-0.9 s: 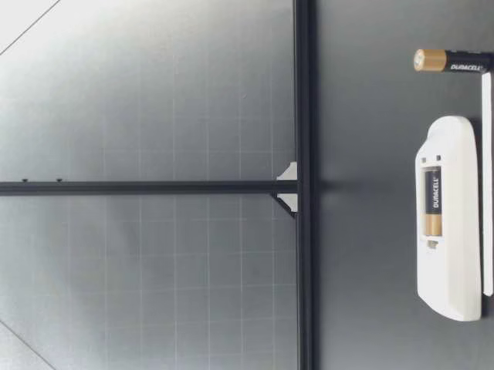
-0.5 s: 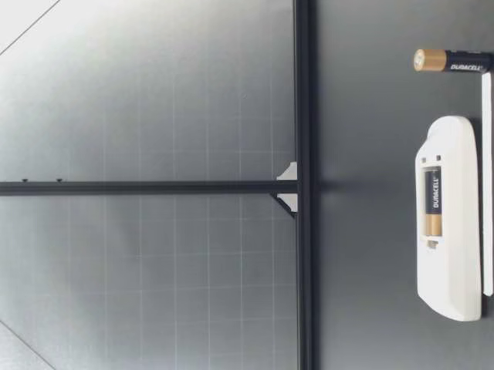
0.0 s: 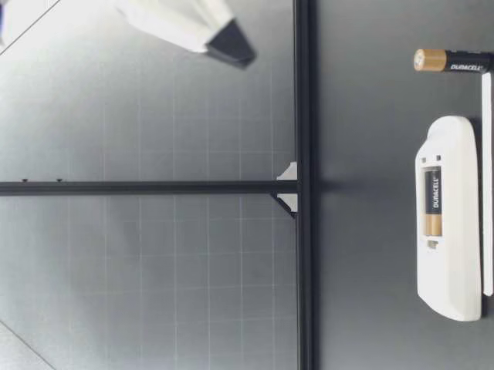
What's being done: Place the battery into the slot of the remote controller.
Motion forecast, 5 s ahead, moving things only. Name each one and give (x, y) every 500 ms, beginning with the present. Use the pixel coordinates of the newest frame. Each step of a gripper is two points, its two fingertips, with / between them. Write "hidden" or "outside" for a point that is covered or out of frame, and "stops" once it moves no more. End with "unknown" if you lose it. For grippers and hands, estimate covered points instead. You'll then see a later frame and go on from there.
black and copper Duracell battery: (454, 61) (454, 61) (454, 61) (454, 61) (456, 62) (425, 87) (336, 146) (367, 168) (394, 183) (411, 190) (423, 197)
robot's left gripper: outside outside outside outside outside outside (283, 347)/(283, 347) (361, 308)/(361, 308) (391, 286)/(391, 286) (410, 288)/(410, 288) (411, 288)/(411, 288)
robot's right gripper: (214, 51)/(214, 51) (305, 41)/(289, 57) (377, 50)/(348, 64) (410, 47)/(379, 61) (405, 49)/(388, 57) (397, 57)/(384, 63) (288, 121)/(283, 122) (330, 137)/(323, 137) (353, 151)/(345, 150) (373, 161)/(364, 159) (389, 163)/(379, 161)

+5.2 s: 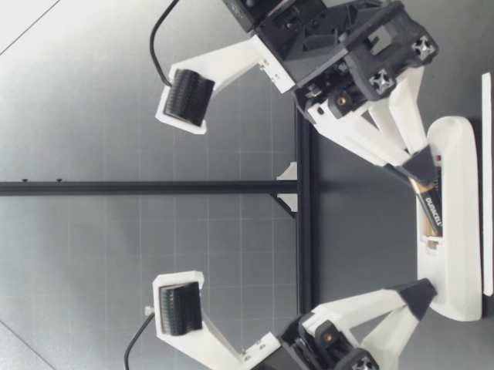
black and copper Duracell battery: (426, 200) (433, 195) (433, 195) (433, 195) (433, 195) (435, 197) stops
robot's left gripper: (411, 288)/(411, 288) (411, 288)/(411, 288) (412, 291)/(412, 291) (412, 292)/(412, 292) (413, 292)/(413, 292) (413, 293)/(413, 293) (411, 290)/(411, 290) (369, 215)/(369, 215) (419, 201)/(419, 201) (327, 217)/(327, 217) (272, 238)/(272, 238)
robot's right gripper: (394, 163)/(383, 161) (387, 168)/(362, 163) (318, 145)/(340, 121) (367, 134)/(369, 131) (373, 142)/(376, 139) (383, 153)/(385, 150) (391, 150)/(393, 148) (333, 117)/(335, 115) (335, 114)/(337, 112) (249, 112)/(250, 111) (225, 96)/(225, 96)

